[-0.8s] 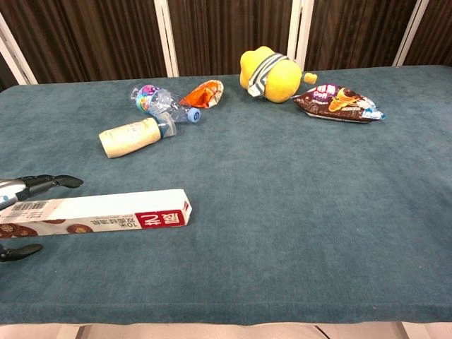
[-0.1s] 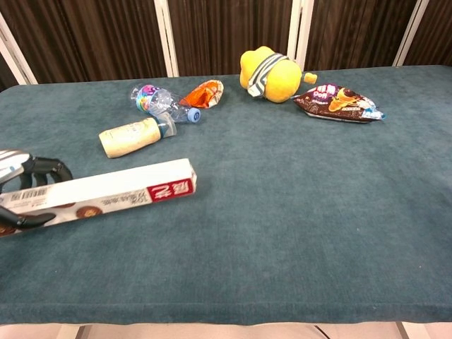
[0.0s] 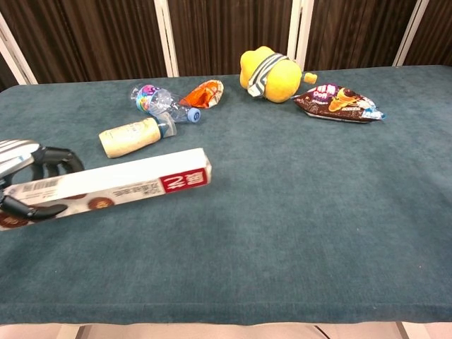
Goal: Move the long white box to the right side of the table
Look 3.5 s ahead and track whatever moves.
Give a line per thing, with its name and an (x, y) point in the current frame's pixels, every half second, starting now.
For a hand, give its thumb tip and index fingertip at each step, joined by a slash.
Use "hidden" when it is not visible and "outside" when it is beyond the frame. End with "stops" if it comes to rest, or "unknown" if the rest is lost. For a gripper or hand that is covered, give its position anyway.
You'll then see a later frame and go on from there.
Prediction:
long white baking paper box: (101, 189) (170, 160) (192, 125) (198, 129) (302, 131) (373, 143) (386, 161) (386, 165)
left robot hand: (67, 207)/(83, 172) (135, 176)/(150, 142) (151, 150)/(162, 112) (158, 154)/(170, 116) (61, 152)/(78, 87) (2, 151)/(23, 69) outside outside
right robot hand: outside (389, 151)/(350, 70) (286, 145)/(254, 80) (269, 130)/(256, 90) (370, 132)/(362, 95) (438, 154)/(434, 110) (449, 186)/(447, 129) outside

